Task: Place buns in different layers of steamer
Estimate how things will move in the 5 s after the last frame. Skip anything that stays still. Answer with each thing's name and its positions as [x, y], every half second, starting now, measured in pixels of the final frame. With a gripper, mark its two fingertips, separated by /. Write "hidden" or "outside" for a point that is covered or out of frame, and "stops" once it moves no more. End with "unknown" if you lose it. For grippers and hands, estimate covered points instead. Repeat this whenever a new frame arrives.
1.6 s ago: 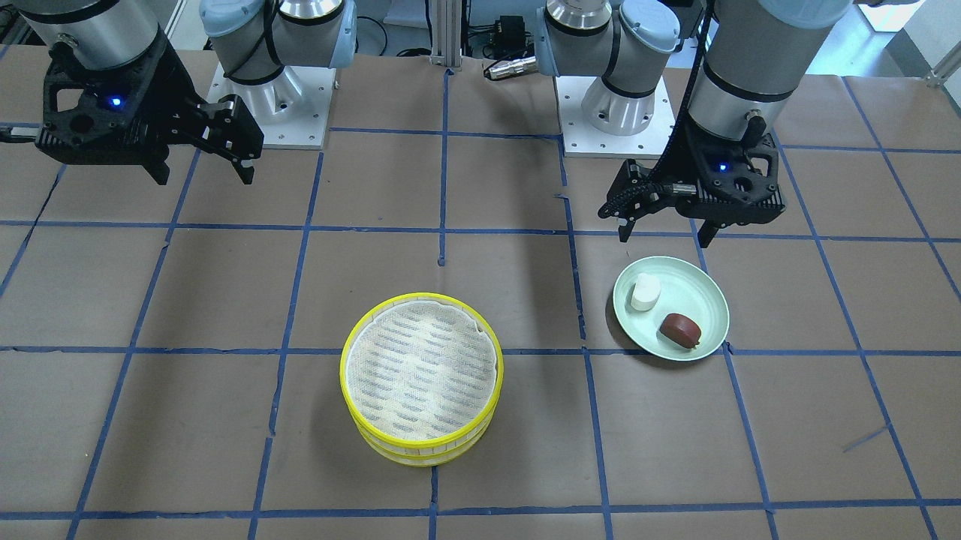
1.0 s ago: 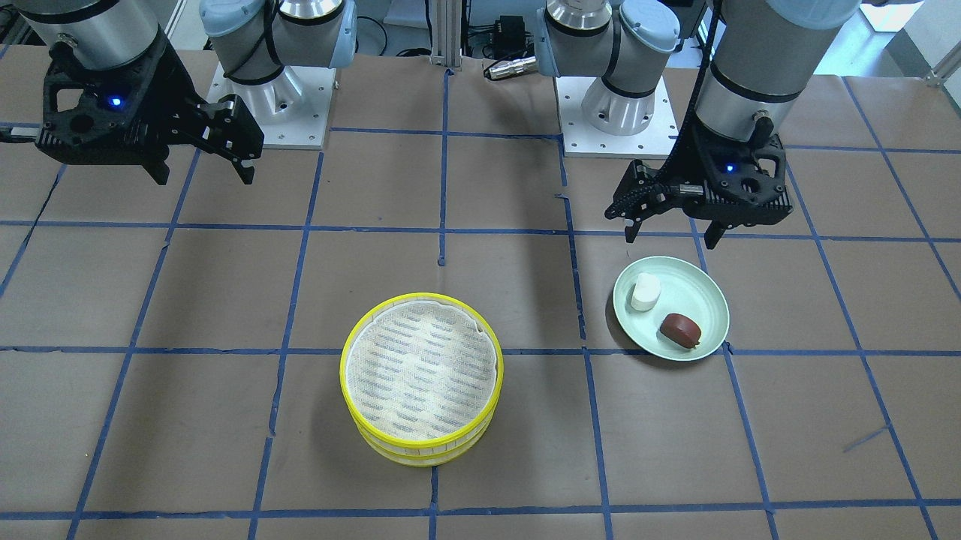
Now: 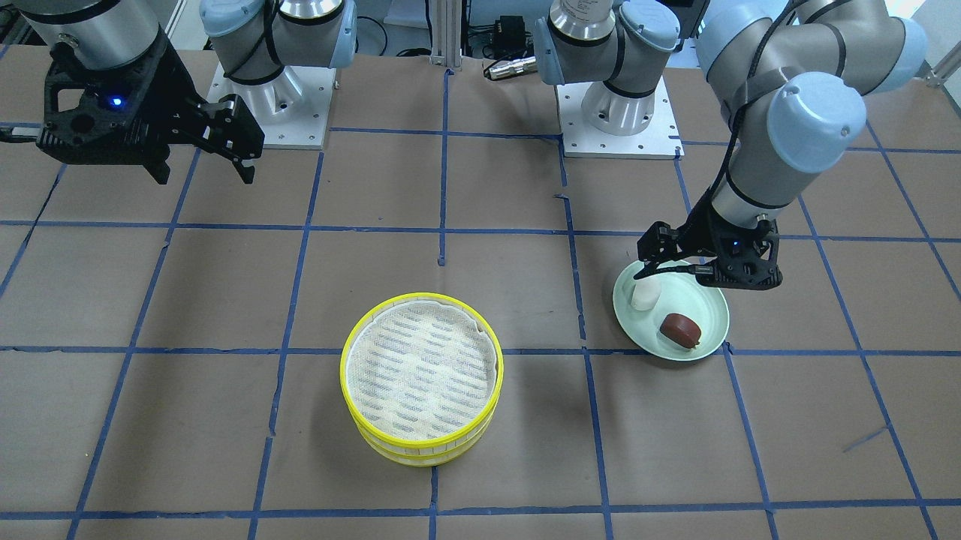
yellow-rimmed steamer layer: [422, 374] [422, 374] [422, 374] [422, 374] [422, 374] [412, 372] [343, 363] [274, 354] [211, 361] [194, 365] [192, 366]
white bun: [644, 293] hidden hidden hidden hidden hidden hidden [676, 322] [562, 349] [484, 368] [444, 378]
robot's left gripper: [707, 274]/[648, 270] [693, 297]/[639, 295] [696, 299]/[643, 298] [678, 288]/[628, 290] [667, 284]/[626, 286] [664, 298]/[659, 298] [695, 283]/[690, 283] [681, 306]/[676, 307] [567, 339]/[562, 339] [441, 376]/[435, 377] [448, 362]/[403, 372]
robot's right gripper: [248, 179]/[170, 179] [250, 187]/[172, 187] [330, 299]/[259, 297] [383, 356]/[323, 353] [380, 364]/[328, 361] [343, 366]/[330, 366] [328, 355]/[322, 354] [205, 342]/[197, 342] [119, 353]/[112, 353] [109, 356]/[102, 356] [110, 355]/[103, 355]

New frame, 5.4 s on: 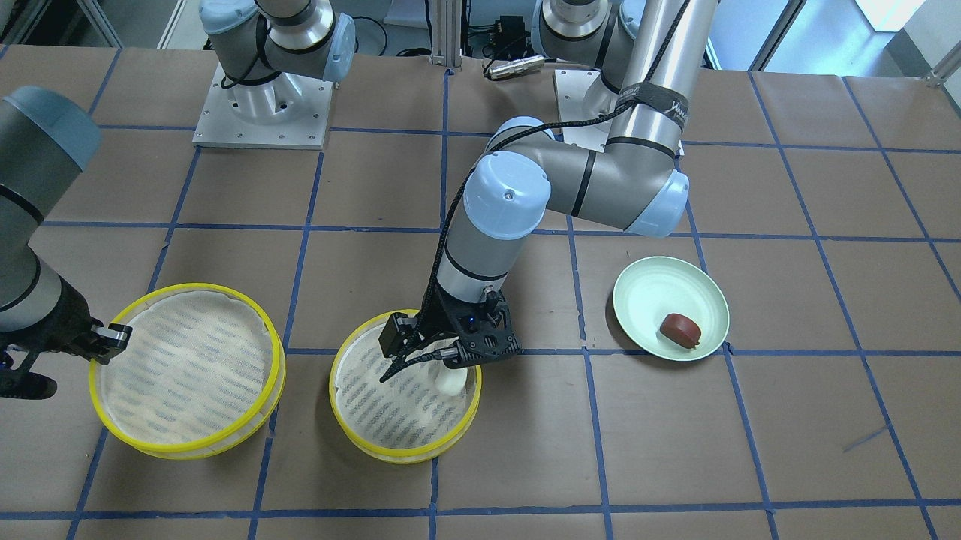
yellow-rimmed steamer layer: [188, 370] [260, 376] [332, 381] [394, 385] [399, 378] stops
brown bun: [680, 330] [680, 330] [680, 330] [680, 330] [680, 330] [681, 330] [689, 328] [697, 325] [687, 328] [633, 342] [533, 363]
robot's left gripper: [456, 356]/[399, 367] [486, 365]/[424, 368] [620, 358]/[553, 352] [702, 333]/[643, 324] [715, 319]/[661, 311] [704, 323]/[654, 316] [690, 330]/[660, 326] [705, 328]/[699, 328] [701, 325]/[697, 325] [656, 341]/[651, 341] [534, 352]/[529, 353]
robot's right gripper: [107, 355]/[100, 355] [127, 356]/[120, 355] [245, 356]/[239, 354] [326, 351]/[320, 349] [334, 348]/[328, 346] [333, 341]/[328, 339] [335, 339]/[330, 337] [346, 344]/[319, 335] [314, 319]/[247, 303] [258, 218]/[179, 210] [265, 191]/[186, 188]

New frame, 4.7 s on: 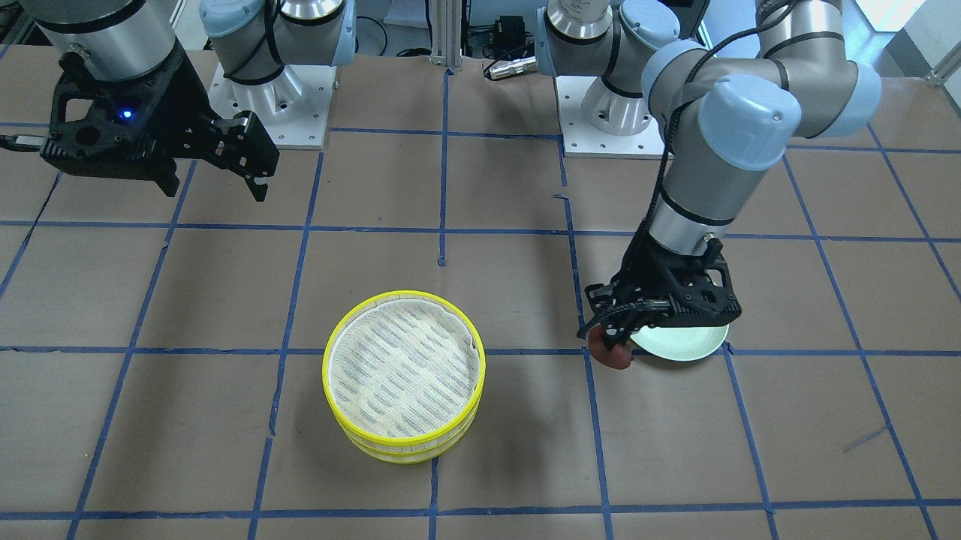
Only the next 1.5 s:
brown bun: [610, 348] [476, 374] [453, 383] [448, 389]
robot's left gripper: [613, 344]/[608, 344] [474, 368]/[469, 368] [458, 377]/[424, 382] [512, 364]/[446, 365]

